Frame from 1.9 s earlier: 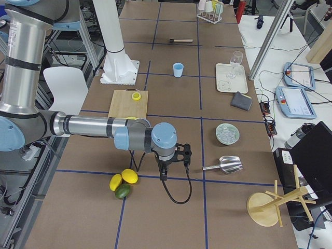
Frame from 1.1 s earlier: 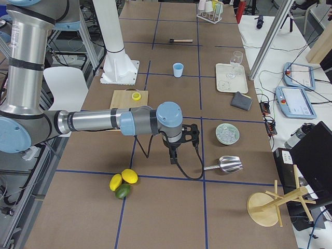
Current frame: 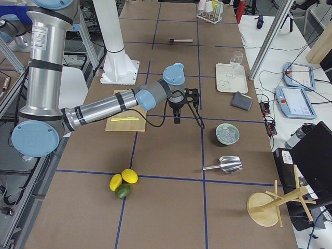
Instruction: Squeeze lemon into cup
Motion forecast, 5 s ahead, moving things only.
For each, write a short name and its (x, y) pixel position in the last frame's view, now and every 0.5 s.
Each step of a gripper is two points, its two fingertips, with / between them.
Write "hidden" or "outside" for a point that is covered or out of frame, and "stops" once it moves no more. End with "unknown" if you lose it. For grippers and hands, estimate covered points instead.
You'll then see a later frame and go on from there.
robot's right gripper: (177, 107)/(177, 122) (168, 92)/(166, 105) (160, 89)/(157, 101) (151, 84)/(149, 95) (149, 79)/(146, 88) (146, 83)/(143, 92) (144, 88)/(141, 98) (141, 90)/(138, 100) stops

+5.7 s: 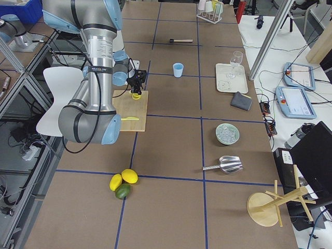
robot's right gripper: (140, 94)/(140, 95) (141, 91)/(139, 96) (140, 88)/(137, 97) (139, 87)/(136, 96) (139, 84)/(136, 92) (139, 85)/(136, 94) (139, 87)/(136, 96) (138, 88)/(136, 97) (138, 89)/(136, 96) (139, 90)/(137, 95) (141, 93)/(140, 94)

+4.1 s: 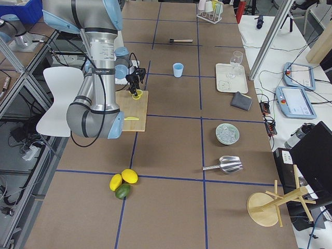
lemon slice: (136, 96) (139, 95) (141, 93) (145, 88) (149, 81) (157, 75) (167, 69) (177, 63) (178, 65) stops
robot's right gripper: (138, 90)/(136, 96) (139, 91)/(138, 95) (141, 93)/(141, 94) (144, 90)/(143, 91) (147, 82)/(147, 83) (159, 69)/(158, 70) (171, 62)/(171, 63) (176, 62)/(175, 62) (178, 65)/(178, 66) (178, 64)/(178, 65) (179, 62)/(177, 66)

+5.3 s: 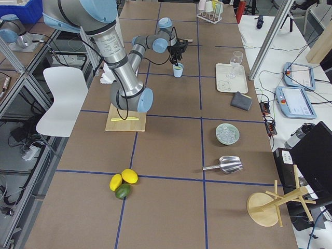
metal muddler with black tip: (181, 40) (181, 40) (181, 40) (181, 40) (181, 40) (181, 40) (181, 40) (181, 40) (183, 39) (186, 38) (189, 36)
robot's left gripper: outside outside outside (187, 2)/(185, 6) (182, 15)/(181, 20) (178, 28)/(178, 34) (181, 34)/(181, 40) (182, 37)/(182, 43) (182, 39)/(183, 44) (182, 41)/(182, 43) (188, 37)/(188, 39)
robot's right gripper: (179, 61)/(177, 66) (179, 59)/(177, 65) (179, 60)/(175, 69) (178, 70)/(177, 79) (183, 82)/(183, 93) (185, 92)/(185, 105) (190, 95)/(189, 108) stops

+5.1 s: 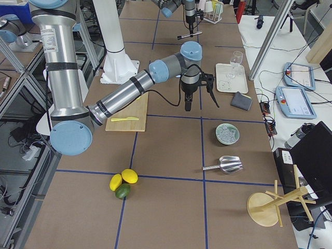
metal muddler with black tip: (189, 35) (190, 34) (189, 35) (187, 36) (185, 38) (184, 44) (183, 50) (182, 52) (182, 55) stops
robot's left gripper: (191, 36)/(191, 38) (193, 34)/(193, 36) (190, 36)/(190, 38) (191, 33)/(190, 35) (188, 37)/(187, 38) (187, 42)/(186, 44) (186, 48)/(185, 49) (184, 51)/(183, 52) (184, 52)/(183, 54) (184, 56)/(183, 58) (184, 59)/(183, 60)
robot's right gripper: (188, 97)/(188, 110) (187, 99)/(186, 112) (186, 101)/(184, 115) (179, 114)/(178, 130) (173, 131)/(173, 149) (173, 137)/(173, 155) stops

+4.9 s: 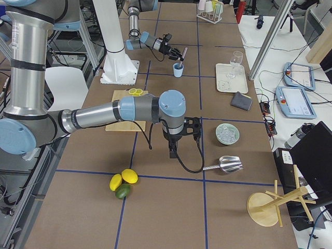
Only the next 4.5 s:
metal muddler with black tip: (182, 59) (182, 50) (181, 41) (178, 37) (174, 33) (174, 31) (177, 32) (180, 34) stops
robot's left gripper: (184, 58)/(183, 60) (184, 54)/(183, 56) (185, 41)/(183, 42) (184, 38)/(182, 39) (179, 34)/(177, 35) (173, 29)/(172, 30) (171, 29)/(171, 30) (180, 33)/(180, 36) (183, 35)/(183, 37) (182, 35)/(182, 38)

